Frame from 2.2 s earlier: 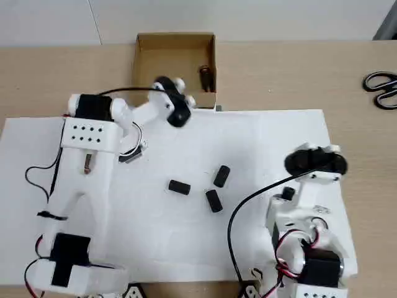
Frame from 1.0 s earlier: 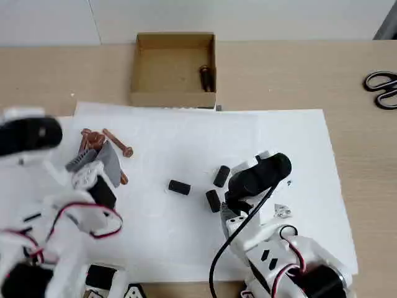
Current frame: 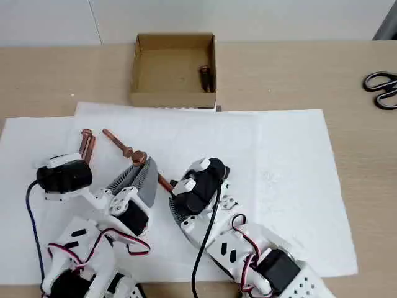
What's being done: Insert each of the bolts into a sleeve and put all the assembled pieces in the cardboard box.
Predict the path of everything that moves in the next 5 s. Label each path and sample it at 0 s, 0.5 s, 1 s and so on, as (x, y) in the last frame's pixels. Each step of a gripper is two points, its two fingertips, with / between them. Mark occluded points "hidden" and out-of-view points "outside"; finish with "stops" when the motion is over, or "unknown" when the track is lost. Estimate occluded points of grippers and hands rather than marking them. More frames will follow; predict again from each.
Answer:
copper bolt: (154, 173) (156, 173) (170, 188) (179, 198) (180, 201) (181, 203) hidden hidden hidden hidden hidden
left gripper: (140, 165)/(151, 158) (142, 165)/(153, 157) (156, 180)/(166, 177) (164, 189)/(175, 190) (159, 185)/(174, 197) (149, 176)/(165, 197) (141, 175)/(146, 176) (114, 168)/(121, 169) (115, 169)/(122, 171) stops
right gripper: (173, 198)/(189, 189) (172, 199)/(187, 191) (173, 202)/(188, 193) (174, 204)/(189, 195) (174, 204)/(189, 196) (176, 202)/(191, 193) (181, 194)/(195, 186) (210, 157)/(225, 151) (197, 105)/(211, 100) (187, 65)/(199, 61) (184, 73)/(198, 69)

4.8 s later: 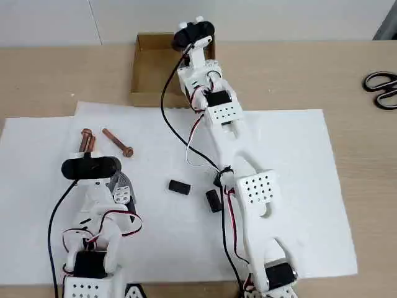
black sleeve: (221, 176) hidden (221, 176) hidden (221, 176) (221, 176) (221, 176) (221, 176) (221, 176) (225, 177) (211, 160)
right gripper: (185, 71)/(198, 68) (182, 74)/(198, 70) (184, 84)/(203, 81) (180, 85)/(200, 83) (191, 128)/(212, 130) (198, 160)/(220, 165) (203, 164)/(225, 169) (208, 168)/(229, 174) (209, 171)/(230, 176) (218, 176)/(231, 176) (204, 156)/(218, 159)

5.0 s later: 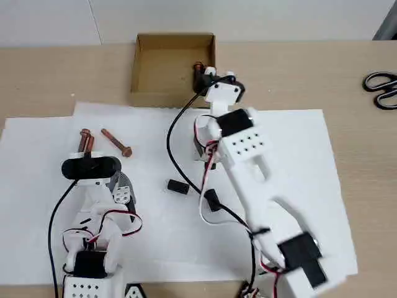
copper bolt: (81, 148) (81, 148) (81, 148) (81, 148) (81, 148) (81, 148) (80, 148) (79, 148) (78, 147) (75, 146) (74, 145)
black sleeve: (211, 160) (242, 171) (247, 184) hidden hidden hidden hidden hidden hidden hidden hidden
left gripper: (115, 171)/(122, 173) (107, 160)/(114, 160) (81, 139)/(92, 139) (73, 136)/(85, 136) (71, 137)/(85, 136) (73, 140)/(89, 137) (73, 141)/(89, 138) (73, 141)/(88, 140) (73, 141)/(87, 141) (72, 140)/(83, 141) (68, 133)/(77, 134)
right gripper: (204, 156)/(218, 159) (235, 167)/(250, 170) (241, 181)/(256, 185) (243, 190)/(257, 194) (244, 194)/(259, 198) stops

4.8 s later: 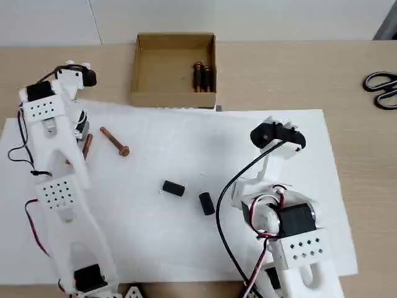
copper bolt: (74, 145) hidden hidden (41, 99) (104, 143) (140, 170) (153, 171) (159, 170) (166, 170) (167, 170) (174, 178)
black sleeve: hidden hidden hidden (235, 171) hidden hidden (197, 218) (196, 213) (194, 209) (197, 204) hidden
left gripper: (72, 139)/(81, 140) (63, 124)/(72, 125) (49, 108)/(60, 108) (35, 92)/(47, 91) (91, 133)/(101, 125) (128, 159)/(138, 152) (140, 161)/(151, 154) (147, 160)/(158, 153) (154, 160)/(165, 152) (156, 160)/(166, 152) (162, 167)/(173, 161)
right gripper: (243, 196)/(258, 201) (243, 196)/(258, 201) (234, 185)/(250, 185) (225, 174)/(243, 170) (207, 198)/(223, 189) (201, 222)/(212, 208) (194, 225)/(203, 211) (192, 220)/(202, 207) (190, 215)/(201, 202) (190, 210)/(203, 199) (190, 209)/(203, 198)

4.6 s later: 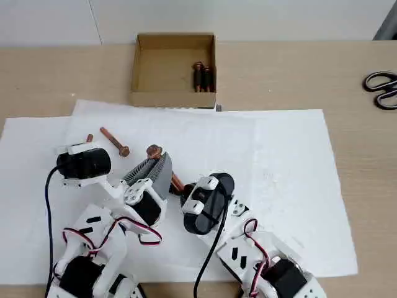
copper bolt: (167, 170) (175, 180) (183, 190) (191, 200) (198, 203) (198, 203) (200, 201) hidden hidden hidden hidden
black sleeve: (197, 204) hidden hidden hidden hidden hidden hidden hidden hidden (191, 76) (185, 69)
left gripper: (156, 160)/(166, 152) (163, 169)/(175, 163) (171, 179)/(183, 174) (179, 189)/(191, 186) (180, 184)/(194, 197) (171, 174)/(190, 196) (116, 156)/(123, 156) (117, 162)/(124, 163) (117, 169)/(124, 170) stops
right gripper: (190, 209)/(203, 198) (190, 209)/(203, 198) (189, 210)/(202, 198) (188, 210)/(201, 199) (192, 209)/(205, 197) (192, 209)/(205, 198) (194, 207)/(207, 196) (200, 182)/(214, 172) (207, 157)/(222, 149) (194, 106)/(209, 100) (178, 72)/(191, 67)

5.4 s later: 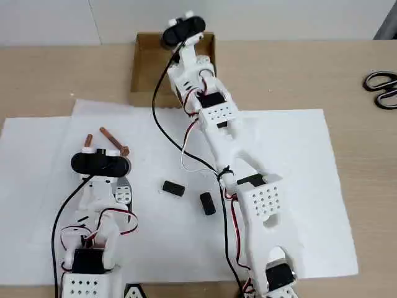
black sleeve: (176, 59) hidden hidden hidden (189, 85) stops
black sleeve: (207, 204) (207, 204) (207, 204) (207, 204) (207, 204) (207, 204) (207, 204) (207, 204) (207, 204) (209, 198) (213, 189)
left gripper: (117, 171)/(124, 173) (117, 171)/(124, 173) (117, 171)/(124, 173) (117, 171)/(124, 173) (117, 171)/(124, 173) (117, 171)/(124, 173) (117, 171)/(124, 173) (117, 171)/(124, 173) (117, 171)/(124, 173) (111, 166)/(118, 167) (100, 158)/(107, 158)
right gripper: (171, 63)/(183, 58) (175, 76)/(190, 70) (175, 81)/(192, 75) (180, 113)/(198, 108) (185, 149)/(204, 146) (185, 176)/(206, 172) (182, 196)/(204, 191) (182, 203)/(206, 196) (191, 206)/(210, 199) (199, 201)/(215, 195) (204, 191)/(219, 186)

